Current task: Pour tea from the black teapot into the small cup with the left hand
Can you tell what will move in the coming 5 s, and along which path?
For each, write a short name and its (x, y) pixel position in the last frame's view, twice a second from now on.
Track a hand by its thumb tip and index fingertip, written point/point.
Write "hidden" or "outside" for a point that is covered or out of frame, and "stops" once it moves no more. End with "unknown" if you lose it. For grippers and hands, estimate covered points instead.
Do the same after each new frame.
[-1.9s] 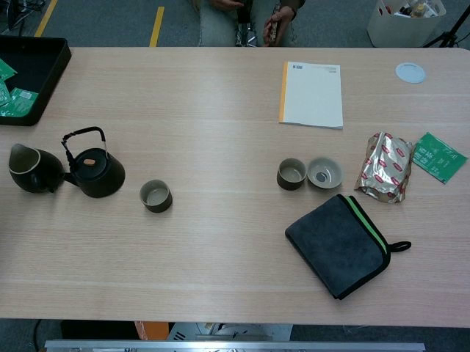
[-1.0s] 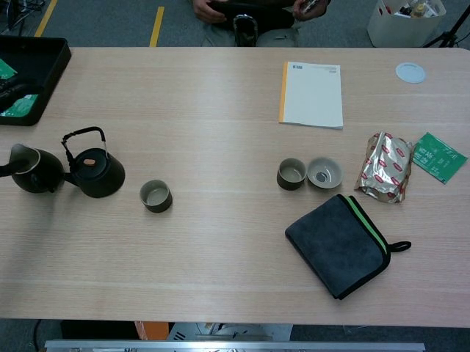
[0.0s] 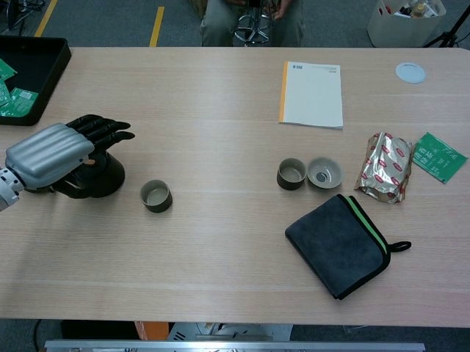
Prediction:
black teapot: (95, 168) (95, 168) (95, 167) (94, 165) (97, 160) (104, 149) (106, 144) stops
five-fingered robot hand: (93, 193)/(134, 136) (97, 191)/(139, 136) (91, 188)/(130, 136) (83, 184)/(120, 136) (87, 177)/(123, 129) (94, 166)/(134, 115) (103, 157)/(144, 103) (112, 156)/(146, 96) (146, 119)/(149, 96) (150, 117)/(141, 105) (126, 120)/(109, 115)
human hand on the left: (246, 1)/(243, 5) (248, 14)/(240, 23) (237, 15)/(227, 24) (209, 5)/(202, 13) (202, 3)/(194, 10) (205, 3)/(195, 11) (207, 4)/(197, 12) (209, 4)/(200, 12) (210, 3)/(201, 12) (211, 1)/(205, 10) (214, 5)/(208, 15)
human hand on the right: (276, 15)/(272, 19) (267, 23)/(262, 34) (249, 20)/(244, 34) (224, 9)/(218, 23) (215, 8)/(208, 20) (216, 10)/(211, 20) (217, 12)/(213, 22) (220, 14)/(215, 24) (222, 13)/(217, 24) (228, 10)/(225, 22) (221, 11)/(231, 24)

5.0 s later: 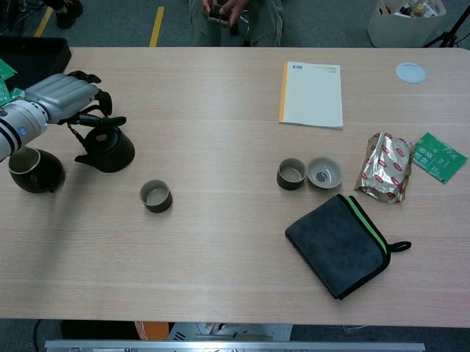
black teapot: (106, 144) (98, 145) (92, 147) (92, 149) (92, 149) (92, 149) (99, 156) (105, 161) (105, 161) (105, 161) (109, 160)
five-fingered robot hand: (126, 120)/(109, 115) (105, 120)/(87, 117) (88, 122)/(69, 118) (70, 117)/(52, 113) (67, 119)/(53, 111) (70, 128)/(56, 124) (71, 144)/(58, 141) (73, 157)/(62, 153) (34, 179)/(80, 116) (59, 178)/(97, 115) (77, 172)/(112, 111)
human hand on the right: (221, 11)/(231, 24) (225, 5)/(220, 23) (217, 9)/(227, 23) (225, 13)/(225, 26) (225, 14)/(224, 26) stops

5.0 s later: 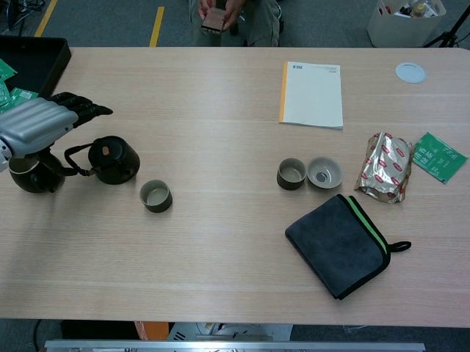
black teapot: (109, 160) (116, 156) (123, 148) stops
five-fingered robot hand: (77, 172)/(112, 111) (93, 168)/(126, 108) (107, 157)/(132, 96) (100, 157)/(125, 99) (96, 167)/(114, 130) (101, 176)/(123, 144) (100, 179)/(120, 150) (99, 182)/(117, 153) (100, 187)/(118, 157) (104, 192)/(119, 161) (107, 196)/(120, 165)

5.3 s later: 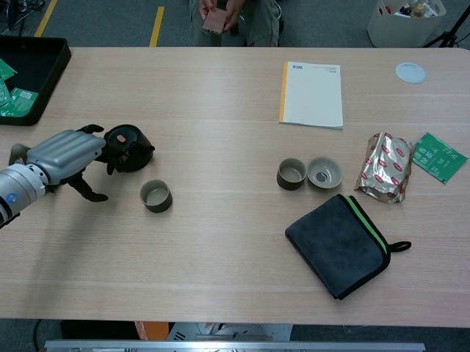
black teapot: (125, 147) (124, 151) (115, 157) (104, 157) (91, 149) (81, 143) (78, 143) (72, 143) (70, 145) (75, 149) (87, 155)
five-fingered robot hand: (108, 198)/(120, 168) (112, 194)/(109, 175) (122, 167)/(100, 160) (120, 142)/(93, 142) (106, 122)/(80, 125) (95, 109)/(68, 114) (87, 111)/(62, 116) (80, 114)/(58, 118) (76, 133)/(58, 121) (79, 147)/(65, 129) (91, 159)/(80, 141)

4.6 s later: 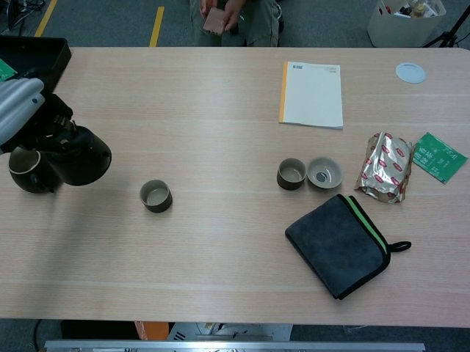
black teapot: (76, 150) (89, 156) (102, 161) (109, 163) (112, 161) (114, 160) (115, 160) (116, 160) stops
five-fingered robot hand: (79, 150)/(66, 131) (94, 161)/(84, 143) (110, 171)/(101, 153) (120, 176)/(112, 158) (122, 176)/(117, 158) (123, 176)/(120, 158) (124, 176)/(121, 158) (126, 176)/(124, 158) (128, 176)/(127, 158) (130, 174)/(128, 157) (130, 172)/(129, 156)

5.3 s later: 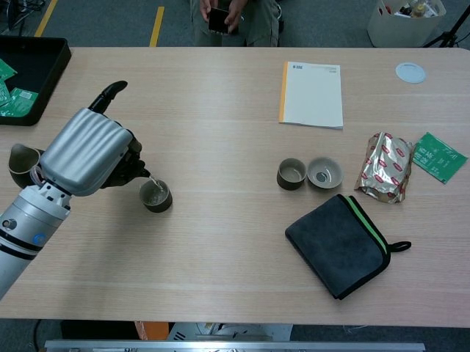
black teapot: (117, 157) (116, 155) (114, 156) (116, 153) (122, 142) (117, 147) (117, 153) (117, 158) (115, 161) (115, 166) (115, 166)
five-fingered robot hand: (129, 172)/(128, 155) (127, 171)/(126, 155) (123, 172)/(121, 154) (122, 166)/(118, 148) (121, 146)/(115, 131) (116, 147)/(109, 136) (114, 151)/(110, 142) (115, 156)/(112, 147) (111, 158)/(114, 147) (111, 162)/(129, 135) (111, 158)/(133, 120)
human hand on the left: (209, 10)/(208, 21) (209, 10)/(208, 21) (209, 10)/(208, 21) (210, 10)/(209, 21) (214, 9)/(215, 17) (222, 10)/(217, 21) (215, 11)/(211, 22) (223, 16)/(228, 32) (230, 4)/(222, 7) outside (217, 1)/(210, 3)
human hand on the right: (226, 21)/(229, 32) (228, 22)/(229, 32) (228, 22)/(229, 32) (228, 20)/(230, 32) (238, 20)/(234, 32) (236, 22)/(235, 32) (217, 11)/(231, 34) (230, 26)/(239, 44) (249, 18)/(252, 39) (301, 13)/(307, 32) (297, 28)/(300, 42)

